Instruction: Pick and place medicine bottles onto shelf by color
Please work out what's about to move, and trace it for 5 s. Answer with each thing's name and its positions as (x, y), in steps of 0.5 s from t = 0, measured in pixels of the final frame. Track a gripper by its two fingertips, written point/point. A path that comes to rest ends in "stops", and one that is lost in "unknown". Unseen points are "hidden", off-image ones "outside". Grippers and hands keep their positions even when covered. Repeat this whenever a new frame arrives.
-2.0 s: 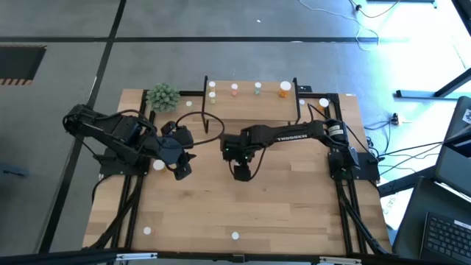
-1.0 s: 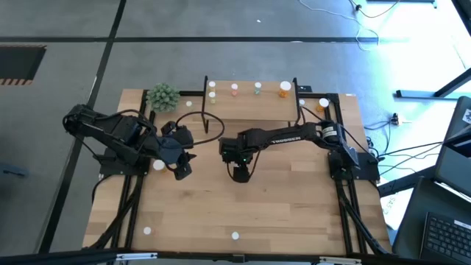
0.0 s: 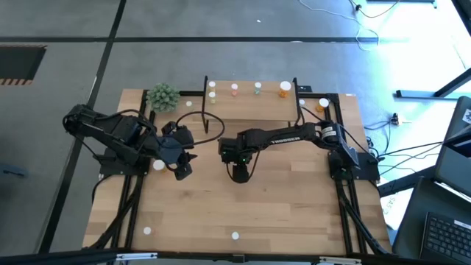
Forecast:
robot's left gripper: (195, 148)/(197, 156) (195, 148)/(197, 156) (195, 148)/(197, 156) (195, 148)/(197, 156) (195, 148)/(197, 156) (196, 139)/(200, 146) (197, 133)/(201, 139) stops
robot's right gripper: (237, 171)/(237, 163) (237, 170)/(237, 165) (237, 172)/(238, 166) (233, 168)/(234, 163) (229, 156)/(230, 150) (230, 129)/(232, 124) (235, 102)/(238, 97) (235, 101)/(238, 96) (234, 102)/(237, 98) stops

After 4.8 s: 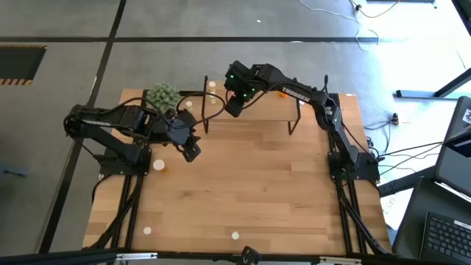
robot's left gripper: (197, 131)/(201, 138) (197, 131)/(201, 138) (197, 131)/(201, 138) (197, 131)/(201, 138) (197, 131)/(201, 138) (196, 125)/(201, 131) (197, 124)/(201, 131) (197, 124)/(201, 131) (197, 121)/(202, 127) (200, 117)/(204, 124) (200, 112)/(205, 119)
robot's right gripper: (233, 104)/(236, 100) (232, 104)/(235, 100) (231, 105)/(235, 99) (234, 103)/(238, 97) (248, 114)/(250, 107) (256, 117)/(257, 109) (253, 123)/(254, 116) (248, 119)/(250, 112) (248, 117)/(250, 109) (250, 118)/(252, 111) (251, 117)/(255, 111)

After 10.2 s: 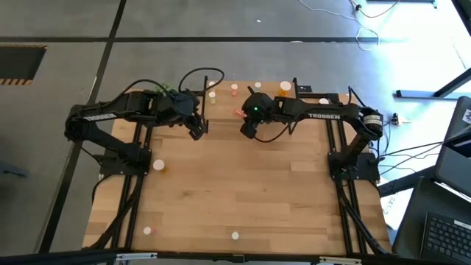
pink medicine bottle with white cap: (241, 114) (246, 112) (254, 104) (261, 105) (261, 105) (258, 108) (255, 113) (252, 115) stops
robot's left gripper: (199, 109)/(204, 116) (199, 109)/(204, 116) (199, 107)/(203, 113) (202, 103)/(206, 110) (205, 101)/(209, 108) (217, 102)/(218, 110) (242, 104)/(242, 112) (248, 110)/(247, 118) stops
robot's right gripper: (244, 118)/(247, 113) (248, 115)/(250, 110) (256, 108)/(259, 102) (263, 108)/(266, 102) (264, 109)/(266, 103) (262, 111)/(264, 105) (260, 117)/(261, 111) (258, 118)/(259, 111) stops

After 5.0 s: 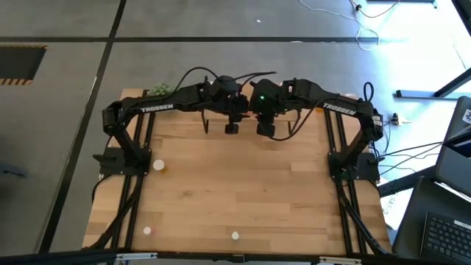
pink medicine bottle with white cap: (251, 114) (251, 114) (251, 114) (251, 114) (251, 110) (248, 102) (244, 95) (239, 95) (234, 94) (233, 95) (235, 98)
robot's left gripper: (250, 111)/(250, 116) (250, 112)/(250, 116) (250, 112)/(250, 116) (250, 111)/(250, 115) (248, 108)/(248, 113) (249, 101)/(249, 106) (241, 91)/(242, 96) (232, 93)/(233, 98) (232, 94)/(233, 99) (229, 95)/(230, 100) (235, 99)/(236, 103)
robot's right gripper: (256, 117)/(257, 111) (256, 117)/(257, 111) (256, 117)/(257, 110) (256, 117)/(257, 109) (259, 112)/(261, 103) (261, 110)/(262, 101) (262, 109)/(264, 100) (263, 108)/(264, 99) (262, 108)/(264, 99) (262, 108)/(264, 99) (253, 98)/(256, 89)

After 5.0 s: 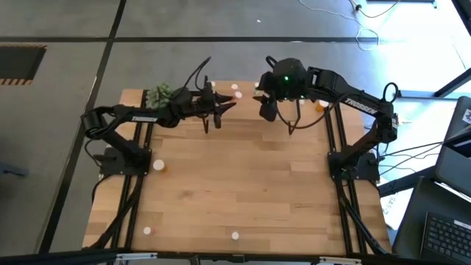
robot's right gripper: (253, 98)/(256, 89) (248, 98)/(250, 90) (242, 100)/(243, 92) (241, 102)/(242, 95) (241, 101)/(242, 94) (242, 105)/(243, 98) (240, 103)/(241, 96) stops

